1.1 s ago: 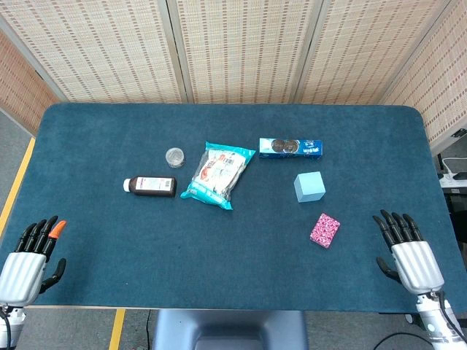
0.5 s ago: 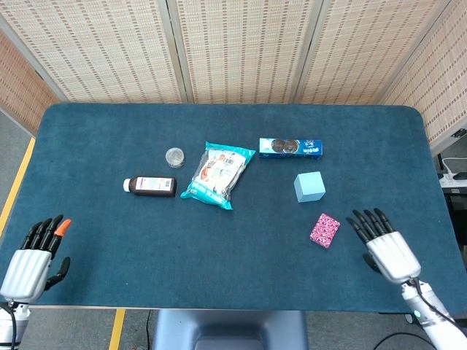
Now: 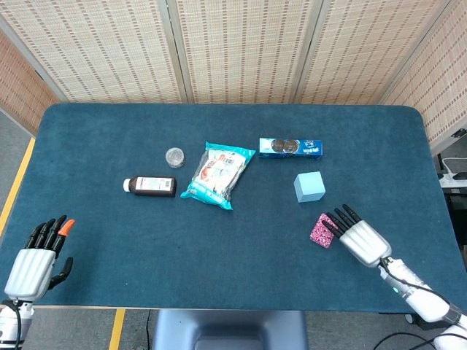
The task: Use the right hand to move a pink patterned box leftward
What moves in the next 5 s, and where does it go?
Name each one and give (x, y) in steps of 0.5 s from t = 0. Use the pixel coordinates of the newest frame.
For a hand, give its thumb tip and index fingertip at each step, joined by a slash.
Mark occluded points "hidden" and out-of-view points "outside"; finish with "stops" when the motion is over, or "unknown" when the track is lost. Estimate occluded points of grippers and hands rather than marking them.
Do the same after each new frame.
pink patterned box: (325, 230) (325, 230) (325, 230) (325, 231) (325, 231) (323, 232) (300, 238) (277, 234) stops
left robot hand: (71, 258)/(74, 220) (72, 258)/(75, 220) (73, 258)/(77, 220) (74, 259)/(78, 221) (75, 259)/(79, 222) (75, 260)/(80, 222) (77, 260)/(82, 223) (76, 261)/(81, 224) (75, 262)/(80, 224) (82, 264)/(90, 227) (82, 262)/(88, 225)
right robot hand: (343, 243)/(323, 222) (332, 240)/(314, 223) (327, 239)/(313, 223) (326, 239)/(313, 222) (326, 239)/(314, 223) (324, 240)/(312, 223) (302, 245)/(287, 229) (277, 241)/(261, 222) (302, 238)/(283, 219) (331, 241)/(313, 221) (325, 239)/(309, 225)

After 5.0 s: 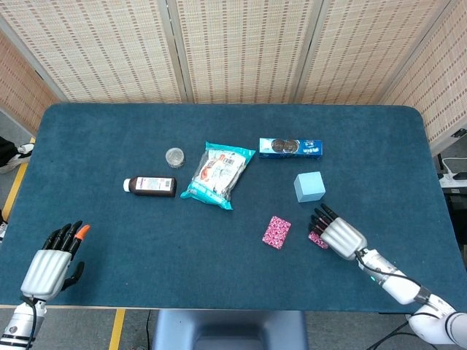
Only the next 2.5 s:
pink patterned box: (324, 231) (324, 231) (324, 232) (320, 240) (307, 267) (305, 271)
right robot hand: (325, 239)/(309, 225) (323, 239)/(310, 227) (323, 239)/(310, 227) (319, 247)/(306, 234) (306, 273)/(291, 259) (302, 276)/(282, 258)

